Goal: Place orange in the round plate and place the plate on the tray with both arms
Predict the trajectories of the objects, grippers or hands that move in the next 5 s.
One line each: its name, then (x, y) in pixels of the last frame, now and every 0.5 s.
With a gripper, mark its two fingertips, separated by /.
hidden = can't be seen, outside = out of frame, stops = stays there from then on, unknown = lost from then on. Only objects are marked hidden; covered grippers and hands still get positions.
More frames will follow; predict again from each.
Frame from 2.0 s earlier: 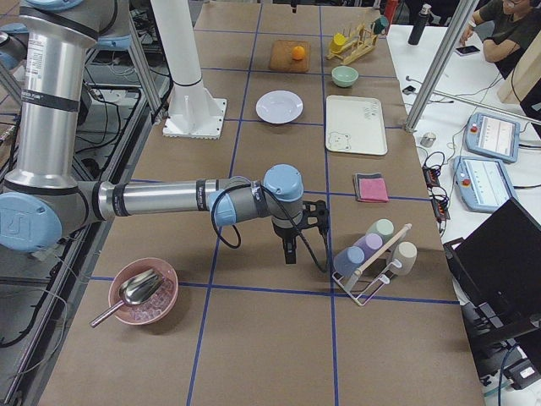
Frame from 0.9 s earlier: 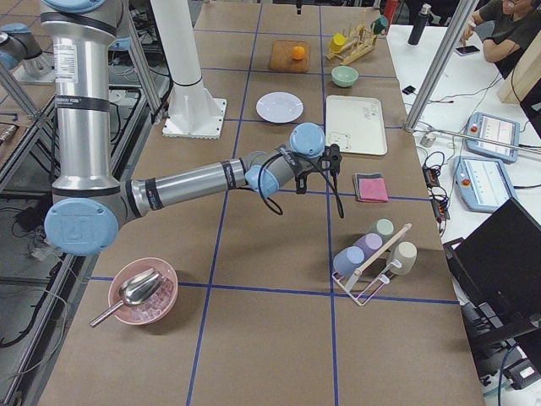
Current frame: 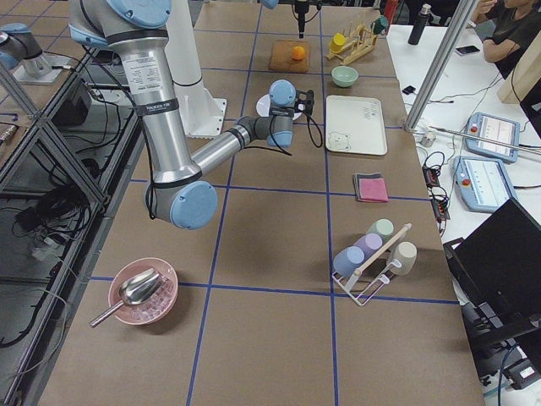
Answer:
orange: (298, 52) (298, 52) (298, 52) (298, 52) (298, 52) (298, 52) (297, 55) (290, 68) (284, 81) (281, 91) (283, 97)
left gripper: (283, 127)/(283, 123) (281, 125)/(281, 121) (279, 123)/(279, 119) (277, 122)/(277, 117) (277, 122)/(277, 117) (278, 121)/(278, 115) stops
right gripper: (301, 38)/(301, 35) (302, 44)/(302, 40) (302, 50)/(303, 45) (302, 56)/(303, 49) (302, 57)/(302, 50) (301, 57)/(302, 50) (300, 60)/(301, 54) (295, 73)/(295, 66) (289, 86)/(289, 79) (287, 95)/(287, 87) (289, 96)/(289, 90)

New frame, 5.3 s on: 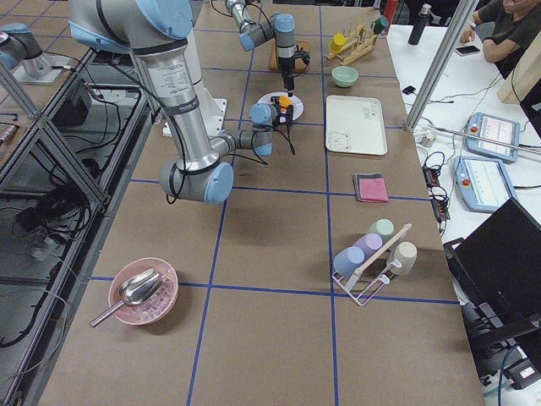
orange: (285, 101) (285, 97) (285, 93) (303, 88) (329, 83) (352, 94) (361, 105) (361, 112) (360, 115) stops
white round plate: (279, 107) (280, 102) (282, 97) (300, 92) (324, 86) (347, 97) (356, 108) (355, 116) (354, 118) stops
left gripper: (277, 117)/(277, 113) (278, 110)/(278, 107) (278, 103)/(278, 100) (293, 98)/(294, 95) (314, 93)/(315, 89) (334, 99)/(335, 96) (341, 109)/(343, 105) (341, 116)/(343, 112) (340, 127)/(342, 123) (340, 138)/(340, 134) (329, 166)/(329, 163)
right gripper: (290, 97)/(291, 91) (296, 81)/(296, 75) (302, 64)/(302, 60) (305, 52)/(305, 48) (308, 43)/(308, 39) (310, 38)/(310, 35) (310, 36)/(310, 34) (309, 36)/(309, 33) (309, 33)/(309, 30) (308, 29)/(308, 27) outside

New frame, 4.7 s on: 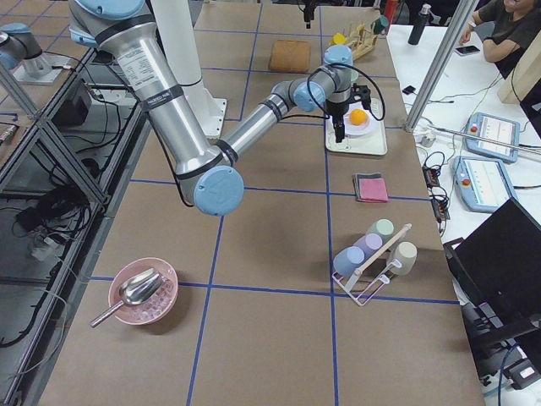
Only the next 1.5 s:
left gripper: (340, 142)/(340, 139) (321, 184)/(321, 181) (302, 227)/(302, 223) (286, 263)/(286, 260)

